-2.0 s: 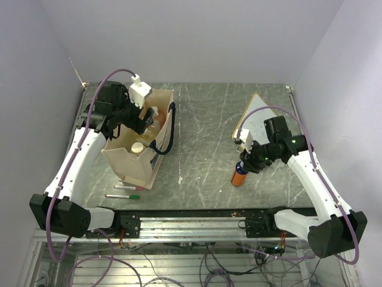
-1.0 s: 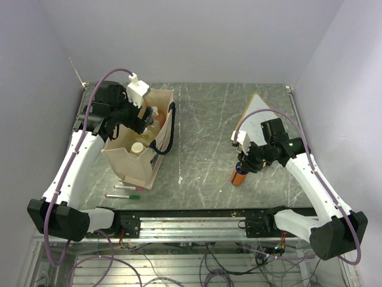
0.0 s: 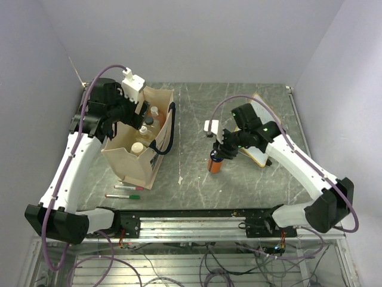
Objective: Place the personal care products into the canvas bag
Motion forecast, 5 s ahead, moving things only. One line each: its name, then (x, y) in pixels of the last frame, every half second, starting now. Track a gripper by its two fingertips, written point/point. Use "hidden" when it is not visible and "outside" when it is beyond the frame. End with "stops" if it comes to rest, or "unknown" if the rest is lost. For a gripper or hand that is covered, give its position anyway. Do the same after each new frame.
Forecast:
orange bottle with blue top: (215, 162) (196, 167) (194, 166) (194, 166) (195, 166) (195, 166) (195, 166) (195, 166) (194, 163) (192, 144) (176, 120)
robot's left gripper: (127, 105)/(146, 117) (128, 103)/(147, 115) (130, 103)/(148, 115) (150, 107)/(163, 125) (187, 137)/(188, 157) (197, 149)/(194, 166) (199, 155)/(197, 164) (199, 158)/(198, 163) (198, 155)/(197, 160) (196, 134)/(196, 140) (177, 106)/(179, 113)
robot's right gripper: (215, 156)/(216, 150) (196, 162)/(196, 156) (195, 165)/(194, 151) (200, 155)/(200, 138) (227, 135)/(234, 119) stops

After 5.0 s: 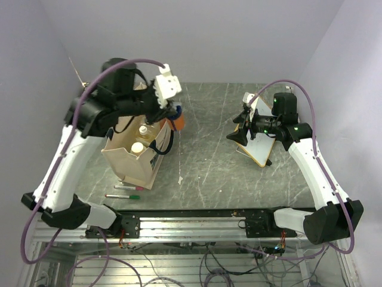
orange bottle with blue top: (175, 118) (138, 121) (130, 140) (131, 143) (131, 143) (131, 143) (127, 144) (125, 147) (126, 152) (129, 157) (130, 158)
robot's left gripper: (174, 104)/(177, 111) (139, 99)/(144, 104) (128, 121)/(133, 124) (129, 126)/(133, 129) (129, 125)/(134, 129) (129, 127)/(134, 130) (128, 128)/(133, 131) (128, 131)/(133, 134) (128, 138)/(132, 141) (126, 145)/(131, 149) (126, 148)/(130, 151)
robot's right gripper: (227, 136)/(233, 121) (227, 136)/(233, 121) (227, 136)/(232, 122) (226, 137)/(232, 122) (217, 136)/(221, 121) (159, 129)/(158, 113) (134, 145)/(132, 133) (130, 152)/(127, 143) (133, 156)/(130, 149) (133, 157)/(130, 149) (135, 150)/(132, 140)

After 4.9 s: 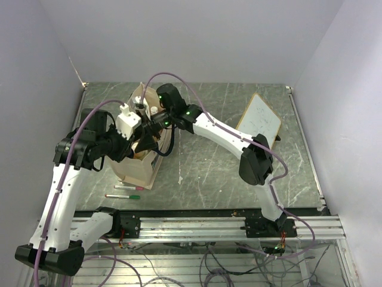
robot's left gripper: (126, 148)/(130, 151) (126, 149)/(130, 153) (126, 152)/(130, 156) (126, 153)/(129, 157) (127, 157)/(130, 162) (132, 155)/(135, 159) (133, 153)/(137, 157) (132, 157)/(135, 161) (130, 155)/(135, 165) (129, 149)/(136, 160) (126, 136)/(134, 148)
robot's right gripper: (135, 151)/(131, 141) (144, 142)/(141, 130) (156, 141)/(153, 127) (163, 148)/(160, 134) (165, 149)/(162, 135) (167, 150)/(164, 136) (169, 152)/(166, 137) stops

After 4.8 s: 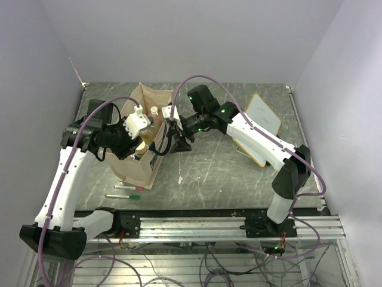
robot's left gripper: (128, 140)/(135, 152) (123, 137)/(130, 150) (123, 148)/(127, 162) (124, 160)/(124, 160) (124, 158)/(124, 158) (126, 155)/(128, 161) (124, 130)/(134, 150) (108, 96)/(131, 108) (90, 96)/(116, 99) (82, 107)/(110, 108) (86, 100)/(114, 103)
robot's right gripper: (170, 152)/(167, 138) (171, 152)/(167, 138) (172, 154)/(169, 139) (173, 154)/(170, 139) (173, 153)/(170, 139) (175, 155)/(172, 140) (198, 126)/(204, 109) (245, 101)/(268, 93) (265, 97)/(292, 93) (272, 114)/(300, 109) (275, 113)/(304, 109)

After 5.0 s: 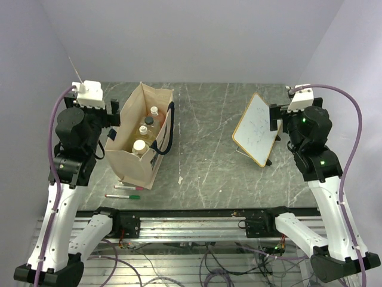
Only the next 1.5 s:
robot's left gripper: (86, 99)/(114, 103) (87, 102)/(115, 106) (83, 105)/(111, 108) (78, 109)/(107, 111)
robot's right gripper: (276, 112)/(305, 109) (286, 111)/(316, 110) (285, 113)/(316, 112) (289, 113)/(320, 113)

